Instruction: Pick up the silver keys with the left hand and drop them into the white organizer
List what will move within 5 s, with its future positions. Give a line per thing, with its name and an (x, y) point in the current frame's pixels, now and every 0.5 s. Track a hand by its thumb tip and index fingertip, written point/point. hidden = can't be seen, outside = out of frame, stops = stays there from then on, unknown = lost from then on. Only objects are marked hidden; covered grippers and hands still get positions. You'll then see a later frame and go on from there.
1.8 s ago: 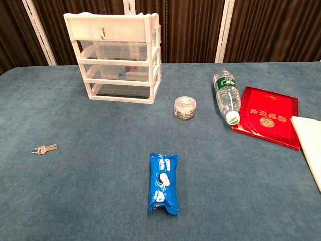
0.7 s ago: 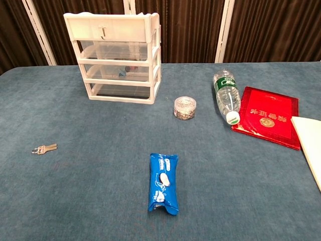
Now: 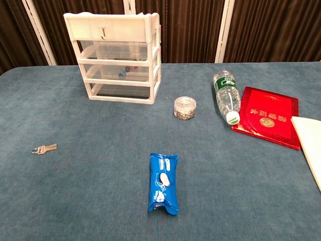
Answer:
left robot hand: outside (16, 145)/(16, 134) (30, 152)/(29, 140) (36, 154)/(36, 144) (39, 153)/(38, 143) (40, 152)/(38, 141) (40, 151)/(39, 142) (40, 151)/(39, 141) (39, 149)/(37, 139) (40, 148)/(36, 138) (42, 151)/(38, 141)

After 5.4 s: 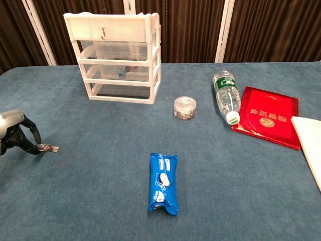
silver keys on ring: (48, 149) (49, 147) (52, 129) (63, 102) (78, 79) (89, 59) (99, 50) (103, 45) (104, 43) stops
left robot hand: (42, 151)/(39, 143) (43, 148)/(42, 142) (50, 126)/(48, 120) (60, 101)/(59, 95) (74, 77)/(75, 69) (86, 57)/(88, 48) (96, 47)/(100, 38) (100, 43)/(103, 34) (101, 41)/(103, 32) stops

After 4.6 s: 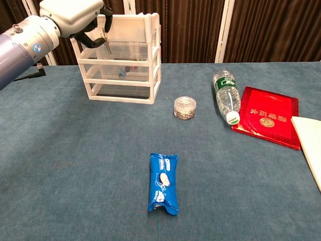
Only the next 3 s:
silver keys on ring: (106, 42) (105, 43) (103, 44) (103, 49) stops
left robot hand: (104, 40)/(107, 32) (102, 41)/(105, 32) (99, 42)/(101, 32) (94, 44)/(96, 30) (87, 43)/(90, 22) (62, 45)/(61, 8) outside

